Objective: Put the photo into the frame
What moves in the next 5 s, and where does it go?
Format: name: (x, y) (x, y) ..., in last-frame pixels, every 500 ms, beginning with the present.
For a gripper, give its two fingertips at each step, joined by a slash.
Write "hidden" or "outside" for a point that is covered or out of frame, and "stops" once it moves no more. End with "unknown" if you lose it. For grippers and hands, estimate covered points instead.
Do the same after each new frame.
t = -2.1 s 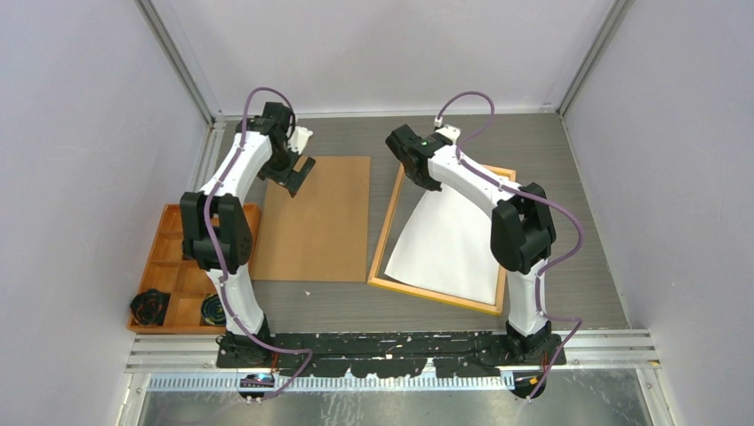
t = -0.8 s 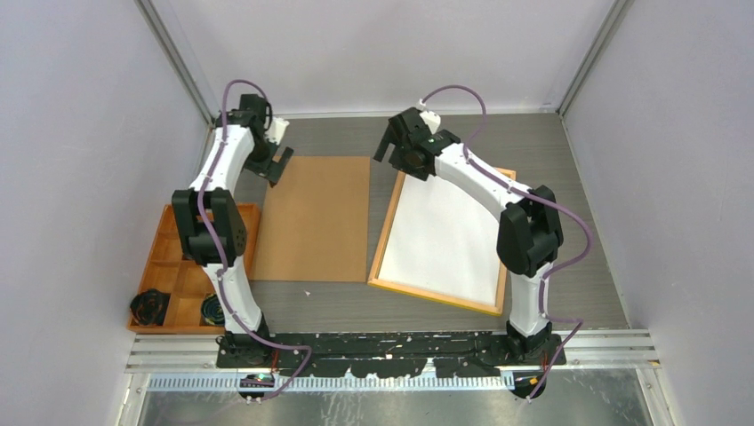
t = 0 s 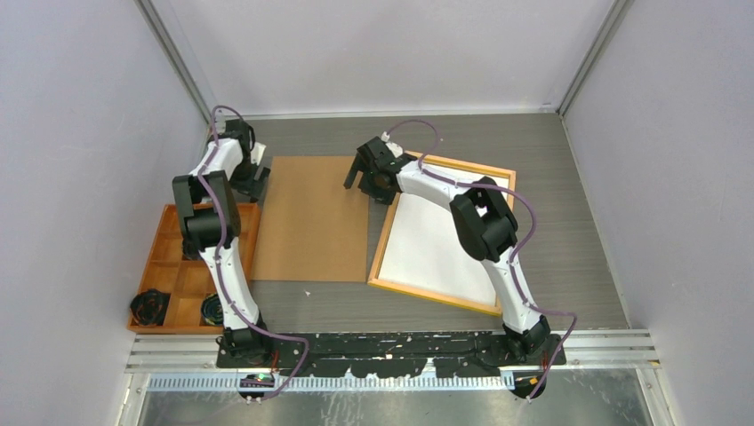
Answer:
brown backing board: (313, 219) (314, 219) (314, 218) (307, 212) (301, 206) (307, 206) (321, 193) (337, 174) (330, 173) (327, 176) (314, 170)
robot's left gripper: (222, 194)/(251, 204) (239, 192)/(266, 201) (240, 191)/(267, 202) (239, 192)/(266, 203) (252, 195)/(278, 206) (267, 186)/(294, 199) (274, 161)/(301, 186) (289, 208)/(305, 249) (302, 191)/(312, 224) (311, 184)/(312, 189) (320, 174)/(320, 175)
robot's right gripper: (348, 189)/(375, 200) (345, 192)/(372, 206) (345, 191)/(369, 208) (333, 154)/(348, 177) (323, 175)/(335, 194) (344, 189)/(344, 189) (358, 176)/(358, 176) (358, 167)/(358, 167) (353, 161)/(353, 161) (350, 157)/(354, 167) (380, 149)/(404, 153)

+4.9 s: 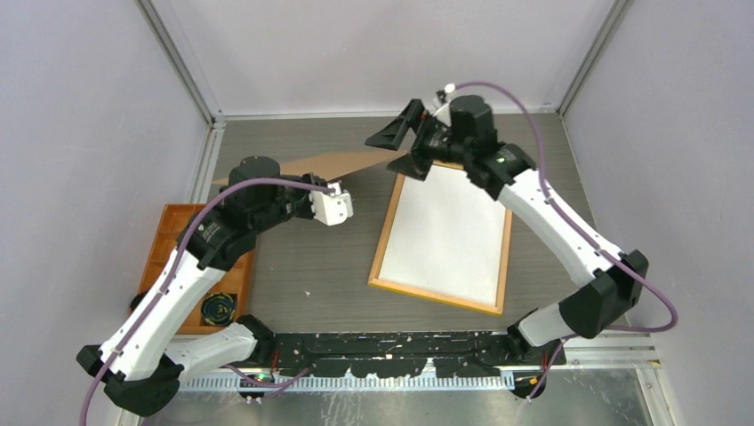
brown backing board: (316, 168) (308, 177) (299, 181) (296, 183) (309, 180) (395, 149) (485, 128) (504, 155) (505, 161) stops
robot's left gripper: (318, 178)/(319, 180) (314, 184)/(314, 186) (309, 194)/(308, 196) (304, 200)/(304, 202) (309, 151)/(310, 195) (296, 87)/(326, 133) (322, 129)/(345, 157) (367, 173)/(389, 187) (386, 193)/(399, 199) (390, 192)/(398, 196) (392, 197)/(397, 199)
robot's right gripper: (366, 144)/(385, 166) (386, 190)/(407, 161) (354, 228)/(364, 189) (347, 208)/(352, 191) (347, 191)/(347, 191) (403, 155)/(403, 155) (488, 150)/(489, 150) (514, 177)/(514, 177) stops

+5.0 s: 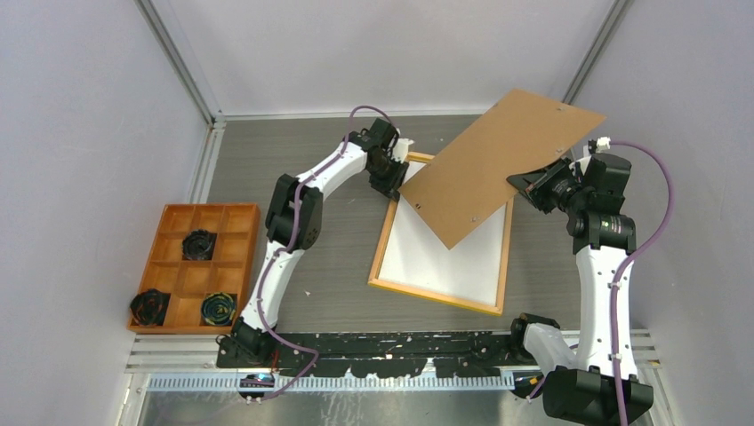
white photo sheet: (448, 229) (420, 235) (383, 237) stops
wooden picture frame: (448, 229) (420, 235) (383, 237) stops
brown backing board: (501, 165) (481, 156) (435, 161) (405, 201) (389, 225) (382, 225) (381, 228) stops
robot's left gripper: (391, 197)/(398, 199) (372, 194)/(375, 195) (329, 205)/(334, 206) (284, 187)/(310, 190) (283, 198)/(308, 203) (283, 211)/(306, 217) (285, 219)/(307, 227) (290, 221)/(312, 229) (295, 222)/(315, 231) stops
robot's right gripper: (511, 179)/(511, 179) (501, 169)/(501, 169) (469, 171)/(469, 171) (446, 200)/(446, 201) (429, 221)/(429, 221) (420, 219)/(420, 219) (418, 222)/(418, 223) (419, 225)/(419, 225) (418, 226)/(418, 226) (414, 223)/(416, 225) (405, 219)/(427, 234)

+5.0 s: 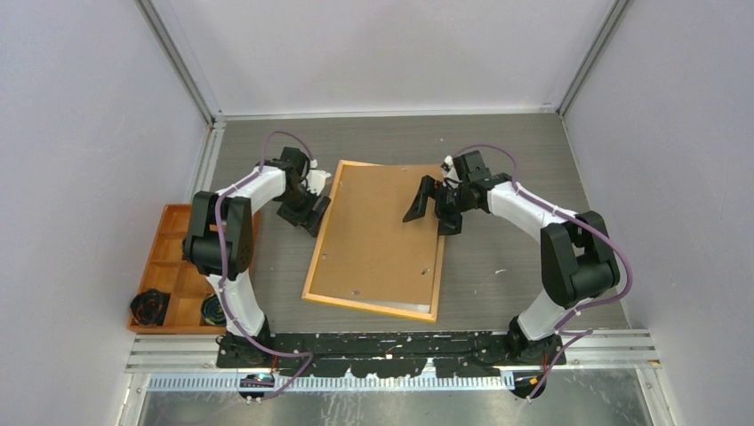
robot's left gripper: (296, 225)/(315, 234) (292, 223)/(311, 232) (299, 228)/(316, 236) (313, 237)/(321, 240) (318, 239)/(321, 240) (318, 239)/(320, 240) (318, 239)/(320, 240) (318, 239)/(320, 240) (318, 239)/(319, 239) (314, 208)/(324, 209) (324, 211)/(328, 210)
robot's right gripper: (405, 220)/(429, 233) (415, 224)/(447, 231) (421, 205)/(450, 218) (346, 243)/(366, 248) (317, 253)/(332, 257) (315, 255)/(328, 258) (312, 253)/(323, 257) (311, 252)/(321, 255) (309, 249)/(323, 252) (339, 187)/(353, 195) (341, 186)/(353, 193)

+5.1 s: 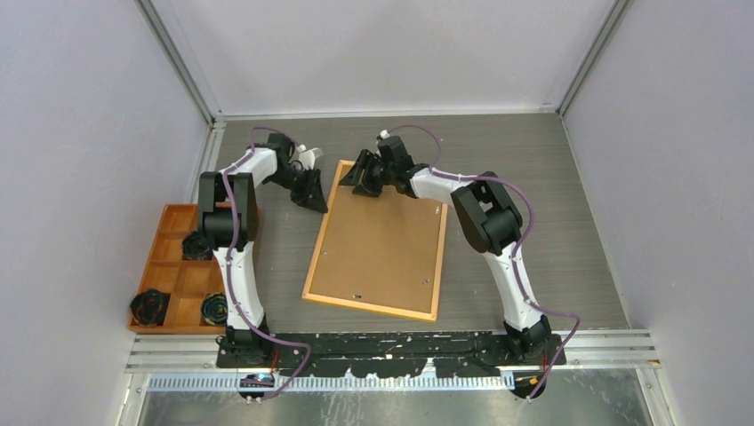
robot's right gripper: (341, 184)/(353, 191) (337, 177)/(347, 184) (333, 178)/(342, 184) (333, 177)/(341, 183) (373, 162)/(384, 170) (390, 181)/(402, 189) (399, 181)/(410, 187) (400, 175)/(409, 179) (401, 172)/(408, 176) (401, 172)/(408, 175) (398, 160)/(421, 175)

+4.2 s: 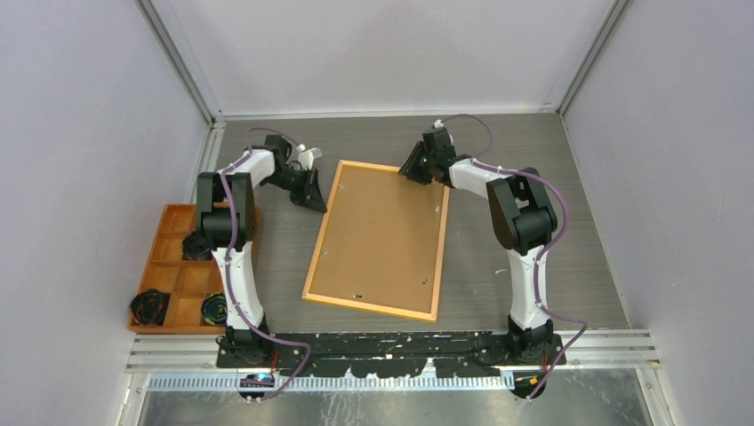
robot's left gripper: (326, 211)/(327, 211) (326, 211)/(327, 211) (319, 213)/(324, 213) (307, 227)/(314, 228) (319, 215)/(326, 217) (348, 185)/(355, 188) (364, 190)/(373, 194) (287, 210)/(296, 212) (304, 233)/(306, 233) (295, 239)/(298, 239) (297, 243)/(302, 241)
robot's right gripper: (401, 172)/(408, 176) (401, 171)/(407, 175) (408, 157)/(431, 173) (441, 200)/(466, 218) (423, 241)/(447, 256) (394, 283)/(421, 289) (377, 253)/(405, 258) (367, 208)/(386, 215) (327, 227)/(339, 230) (318, 238)/(329, 241) (314, 244)/(323, 247)

